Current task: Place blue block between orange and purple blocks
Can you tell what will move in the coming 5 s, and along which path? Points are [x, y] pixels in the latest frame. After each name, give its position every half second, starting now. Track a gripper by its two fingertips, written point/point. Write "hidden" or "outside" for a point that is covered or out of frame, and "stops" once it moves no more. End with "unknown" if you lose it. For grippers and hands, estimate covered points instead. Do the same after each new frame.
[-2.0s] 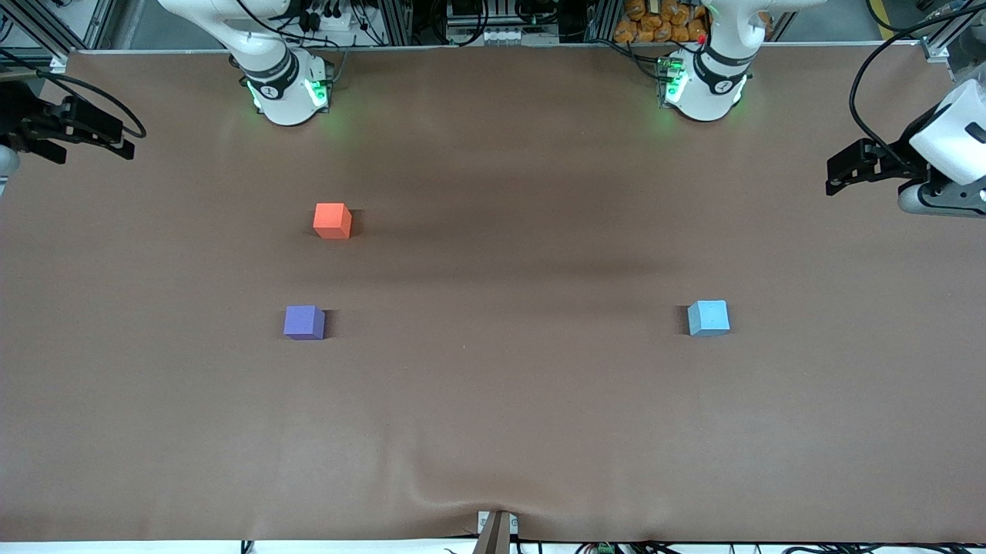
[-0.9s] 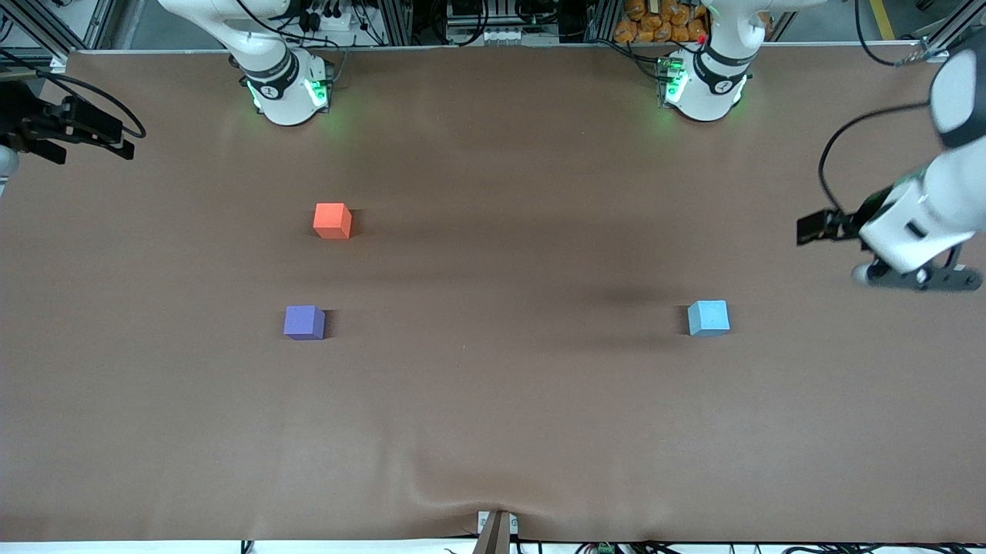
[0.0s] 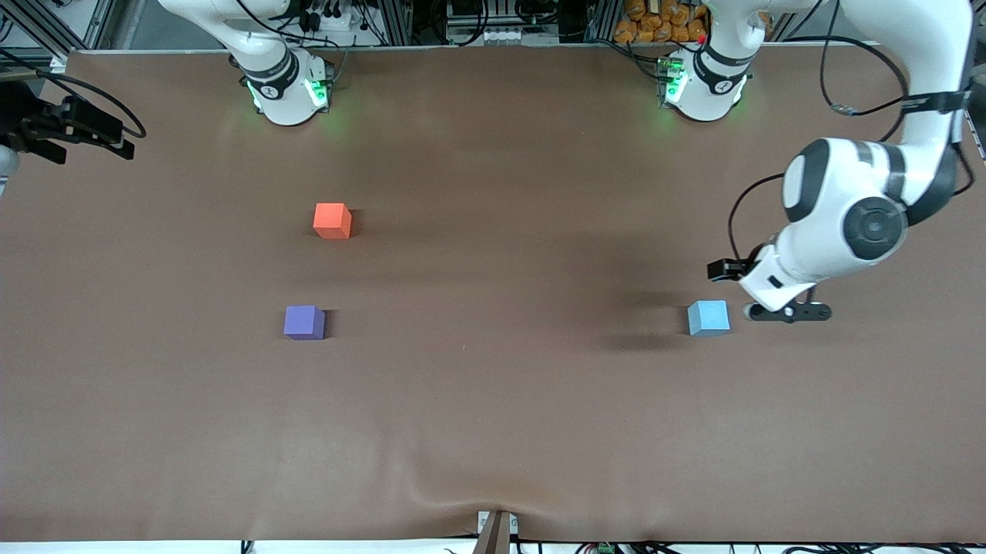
light blue block: [709, 317] [709, 317] [709, 317] [709, 317] [701, 309] [688, 297] hidden hidden hidden hidden [482, 262]
robot's left gripper: [717, 277]/[763, 276] [706, 275]/[751, 273] [701, 297]/[743, 294] [694, 318]/[735, 314] [695, 325]/[725, 323] [703, 311]/[728, 308] [595, 279]/[621, 275] [495, 263]/[519, 260] [467, 269]/[497, 266] [474, 283]/[519, 275] [613, 303]/[666, 286]
robot's right gripper: [68, 157]/[131, 153] [68, 157]/[131, 153] [68, 157]/[131, 153] [68, 157]/[131, 153] [68, 157]/[131, 153] [70, 161]/[133, 157] [74, 166]/[136, 162] [107, 199]/[164, 196] [125, 214]/[179, 211] [193, 229]/[237, 225] [287, 233]/[333, 229]

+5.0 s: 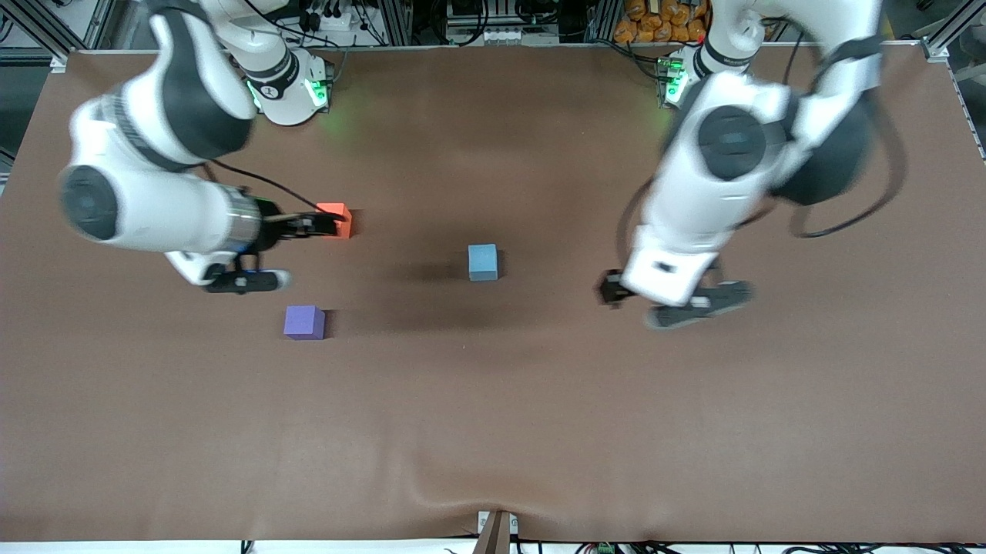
light blue block: [482, 262] [482, 262] [482, 262] [482, 262] [482, 262] [454, 262] [395, 262] [309, 256] [315, 267] stops
robot's left gripper: [613, 303]/[666, 286] [757, 274]/[815, 258] [877, 195]/[939, 193] [803, 182]/[868, 187] [812, 178]/[879, 183] [820, 175]/[887, 177] [821, 176]/[887, 178] [833, 185]/[899, 183] [831, 184]/[897, 183] [829, 183]/[895, 182] [819, 181]/[885, 182]
robot's right gripper: [287, 233]/[333, 229] [412, 237]/[456, 237] [449, 253]/[490, 250] [455, 260]/[495, 258] [464, 260]/[503, 259] [465, 262]/[488, 262] [370, 261]/[395, 262] [295, 257]/[318, 257] [301, 266]/[322, 266] stops

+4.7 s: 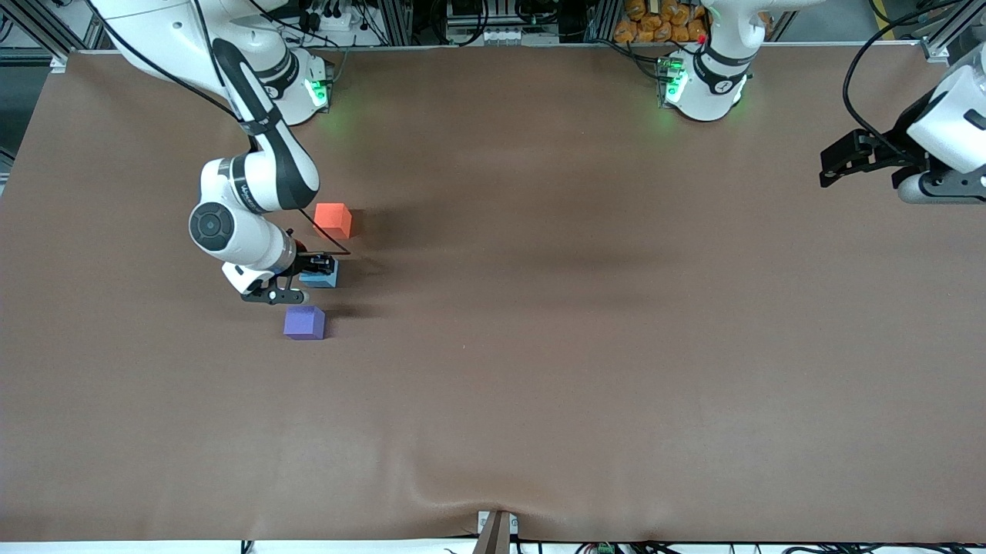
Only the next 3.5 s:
robot's right gripper: [306, 270]/[327, 270] [307, 271]/[327, 272] [300, 269]/[333, 270] [281, 258]/[324, 257] [194, 253]/[248, 245] [120, 211]/[179, 199] [71, 183]/[141, 173] [63, 173]/[130, 160]

